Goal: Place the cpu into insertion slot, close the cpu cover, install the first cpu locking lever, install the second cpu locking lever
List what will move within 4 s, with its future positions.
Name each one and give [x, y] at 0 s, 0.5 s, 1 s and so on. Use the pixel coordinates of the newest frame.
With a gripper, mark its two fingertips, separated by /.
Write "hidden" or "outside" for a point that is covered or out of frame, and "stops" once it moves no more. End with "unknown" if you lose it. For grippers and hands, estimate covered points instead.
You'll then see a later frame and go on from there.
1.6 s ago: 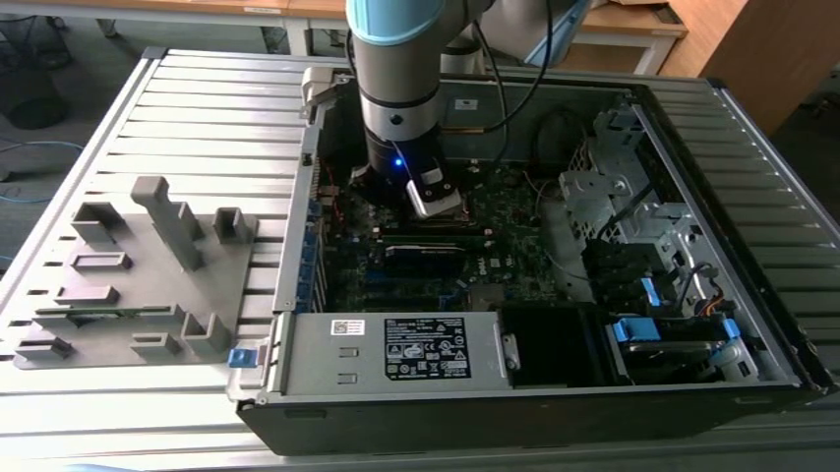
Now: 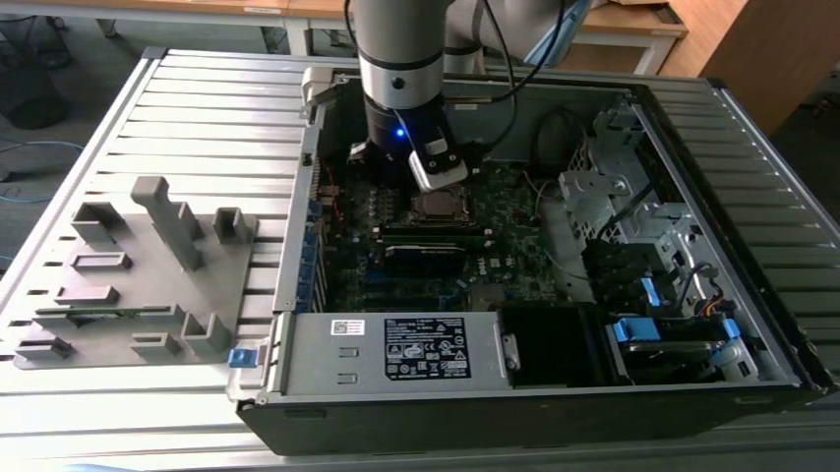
gripper: [411, 202]/[410, 202] [414, 202]/[414, 202] [423, 202]/[422, 202] [431, 202]/[431, 202] [439, 202]/[439, 202] [443, 197]/[443, 197] [445, 193]/[445, 193] stops

